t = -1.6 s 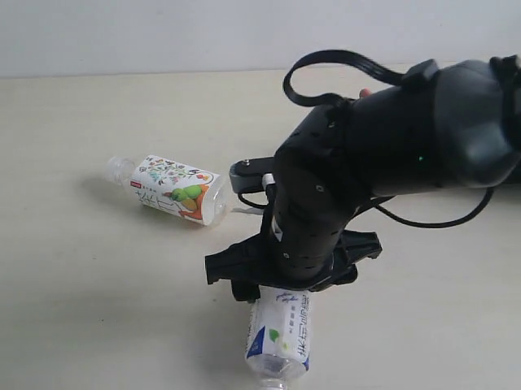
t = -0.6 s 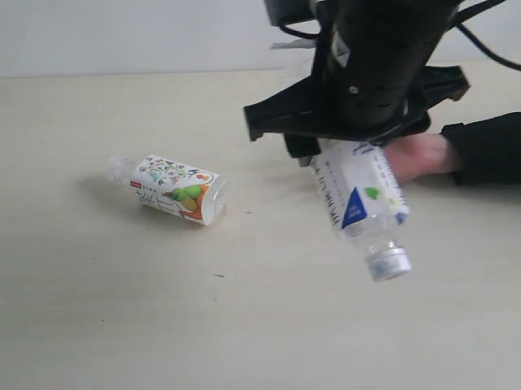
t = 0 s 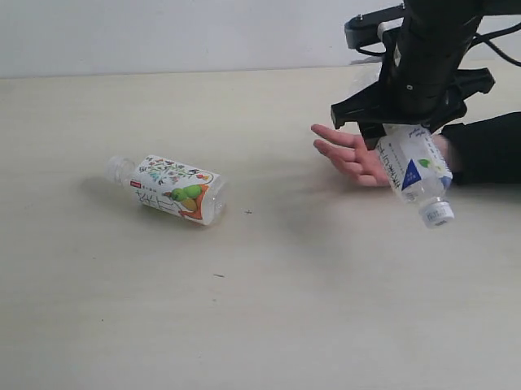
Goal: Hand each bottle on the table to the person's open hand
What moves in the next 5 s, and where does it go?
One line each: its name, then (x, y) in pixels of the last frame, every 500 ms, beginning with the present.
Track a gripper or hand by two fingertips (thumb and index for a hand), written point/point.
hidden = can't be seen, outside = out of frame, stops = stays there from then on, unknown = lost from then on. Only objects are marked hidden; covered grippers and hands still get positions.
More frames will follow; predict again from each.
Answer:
clear bottle with white and blue label: (401, 145) (387, 140) (375, 137) (375, 141) (370, 140) (368, 131) (379, 119) hidden hidden hidden hidden
person's hand: (366, 94)/(313, 127) (369, 98)/(318, 128) (372, 101)/(322, 129) (371, 105)/(321, 131) (370, 108)/(318, 132) (377, 102)/(315, 149) (379, 85)/(321, 151) outside outside outside outside
robot's right gripper: (369, 144)/(421, 132) (351, 133)/(395, 118) (351, 141)/(394, 125) (341, 148)/(407, 124) (373, 109)/(441, 92) (511, 119)/(511, 119) outside outside outside outside outside

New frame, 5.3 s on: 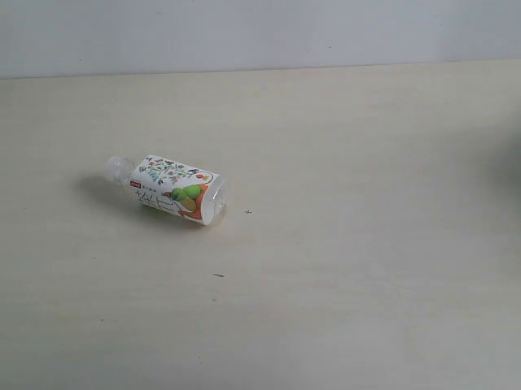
person's hand: outside outside (392, 23)/(353, 38) (360, 80)/(310, 107) (359, 80)/(308, 111) stops
robot's left gripper: outside outside outside outside outside outside (61, 140)/(81, 139) (115, 120)/(133, 144) (182, 97)/(171, 150) (169, 115)/(151, 167) (168, 122)/(149, 178)

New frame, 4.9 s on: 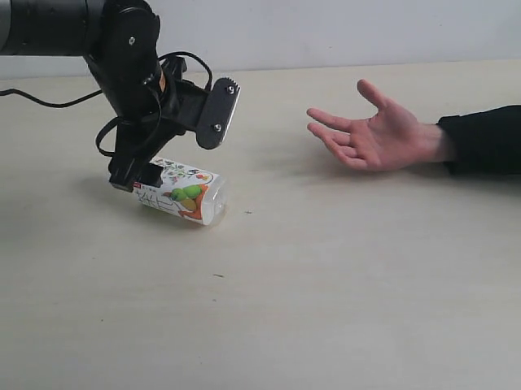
clear bottle with fruit label: (169, 188) (169, 188) (164, 192) hidden hidden hidden hidden hidden hidden (381, 148) (384, 147)
person's hand: (361, 81)/(308, 111) (361, 82)/(309, 111) (361, 82)/(309, 112) (362, 83)/(310, 115) (364, 83)/(312, 118) (366, 83)/(314, 121) (372, 78)/(318, 128) (379, 74)/(322, 134) (383, 74)/(326, 132) (382, 81)/(328, 131) (381, 89)/(330, 122)
robot's left gripper: (168, 116)/(149, 173) (176, 145)/(156, 198) (166, 163)/(156, 201) (235, 66)/(211, 112) (368, 77)/(328, 115) (397, 79)/(357, 112) (386, 112)/(351, 140) (389, 100)/(356, 131) (386, 100)/(354, 132) (393, 93)/(345, 141) (382, 64)/(336, 120)

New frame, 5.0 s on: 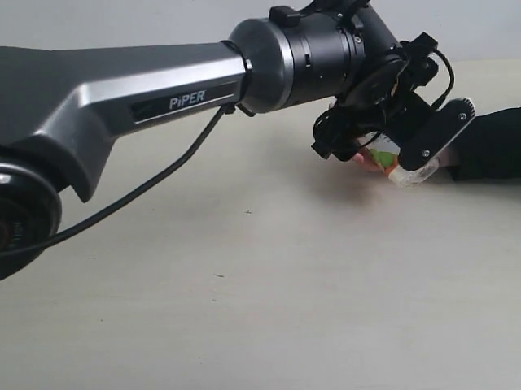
clear bottle with fruit label: (384, 147) (415, 69) hidden hidden hidden hidden hidden hidden hidden hidden hidden
person's hand: (381, 89)/(330, 122) (403, 32)/(358, 65) outside outside outside outside outside outside outside outside outside
robot's left gripper: (382, 64)/(336, 120) (310, 49)/(342, 115) (308, 89)/(310, 90) (313, 126)/(317, 128) (204, 150)/(207, 152) outside outside outside outside outside outside

